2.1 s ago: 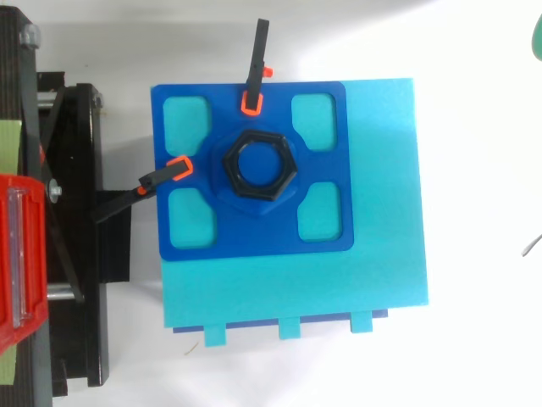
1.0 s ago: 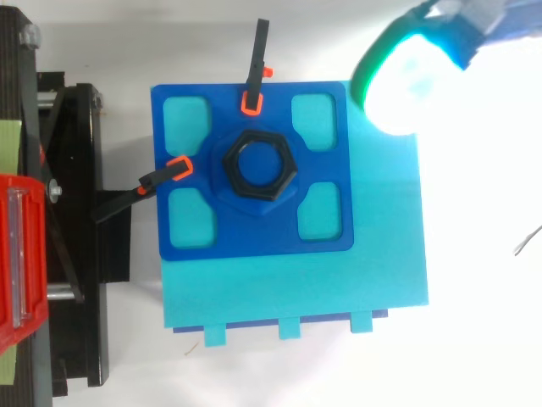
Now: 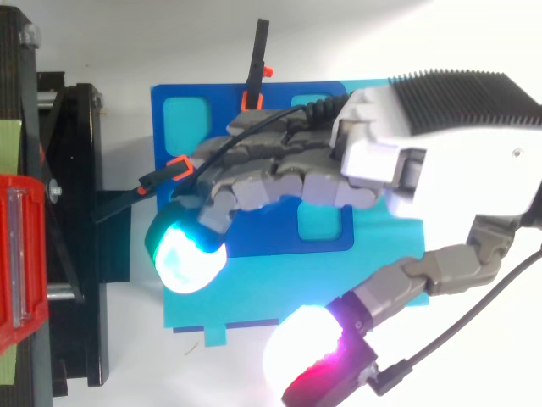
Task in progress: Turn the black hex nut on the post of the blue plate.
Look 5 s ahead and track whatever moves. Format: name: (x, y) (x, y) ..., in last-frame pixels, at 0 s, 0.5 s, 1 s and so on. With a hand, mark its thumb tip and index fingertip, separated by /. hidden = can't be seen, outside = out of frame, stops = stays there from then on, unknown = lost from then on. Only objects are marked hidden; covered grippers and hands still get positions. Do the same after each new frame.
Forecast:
five-fingered robot hand: (286, 370)/(183, 273) (282, 395)/(185, 292) (276, 374)/(190, 268) (268, 375)/(185, 270) (262, 371)/(183, 269) (268, 343)/(192, 249) (283, 303)/(206, 217) (290, 265)/(209, 181) (297, 229)/(211, 147) (291, 226)/(204, 139) (258, 292)/(171, 196)

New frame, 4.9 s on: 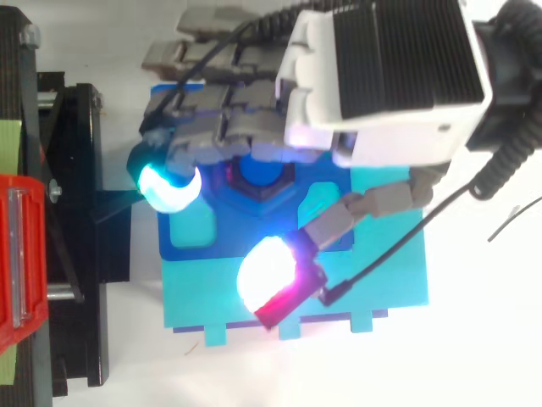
five-fingered robot hand: (257, 290)/(169, 193) (264, 300)/(182, 207) (272, 311)/(195, 221) (280, 312)/(206, 225) (284, 275)/(207, 191) (289, 239)/(209, 156) (287, 218)/(206, 134) (282, 206)/(202, 119) (265, 279)/(183, 182) (268, 316)/(201, 221) (280, 310)/(213, 221)

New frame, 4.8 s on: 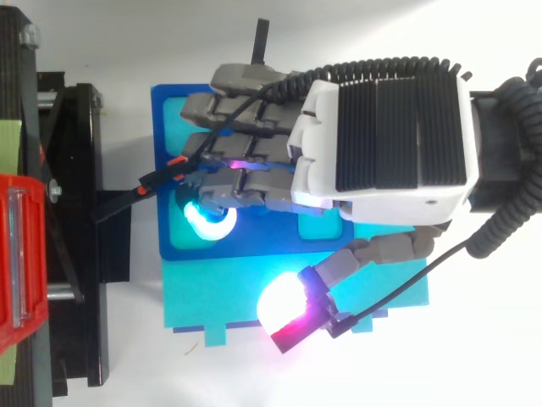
five-fingered robot hand: (276, 317)/(210, 223) (285, 298)/(218, 217) (290, 261)/(220, 177) (295, 224)/(221, 138) (301, 182)/(232, 99) (285, 198)/(214, 106) (266, 272)/(195, 171) (257, 328)/(189, 226) (262, 331)/(196, 231) (264, 328)/(199, 230) (267, 324)/(202, 228)

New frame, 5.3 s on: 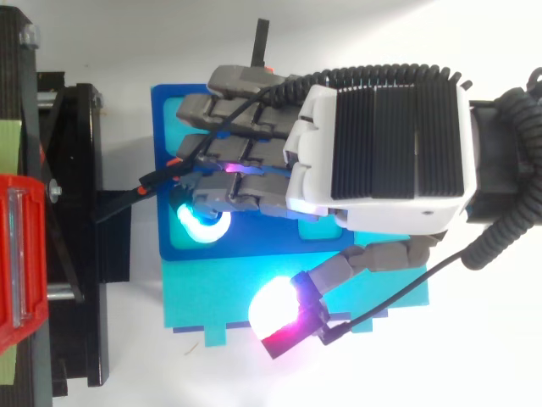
five-fingered robot hand: (268, 321)/(203, 226) (270, 313)/(208, 221) (269, 309)/(206, 218) (275, 285)/(209, 199) (284, 254)/(208, 174) (298, 216)/(221, 136) (304, 202)/(230, 119) (278, 239)/(199, 146) (262, 307)/(182, 207) (265, 326)/(190, 229) (261, 323)/(189, 231)

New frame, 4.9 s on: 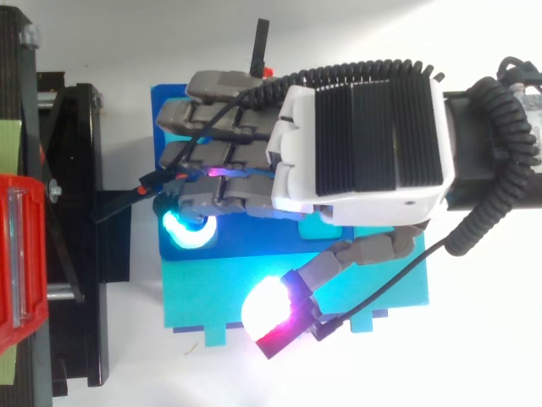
five-fingered robot hand: (261, 323)/(189, 231) (264, 311)/(194, 221) (272, 283)/(202, 199) (279, 261)/(206, 180) (283, 244)/(209, 161) (286, 237)/(210, 152) (283, 272)/(207, 183) (279, 306)/(204, 215) (278, 319)/(204, 227) (279, 317)/(205, 227) (274, 314)/(200, 225)

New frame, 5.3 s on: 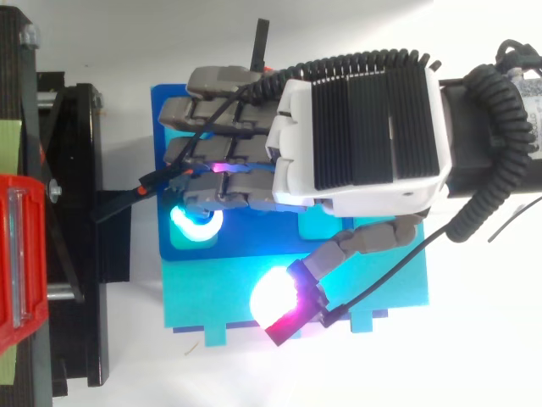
five-fingered robot hand: (269, 311)/(196, 225) (271, 297)/(198, 213) (273, 282)/(198, 198) (279, 259)/(203, 179) (288, 231)/(211, 154) (299, 200)/(219, 126) (285, 239)/(199, 157) (271, 277)/(179, 189) (269, 286)/(175, 202) (274, 276)/(182, 203) (280, 265)/(188, 205)

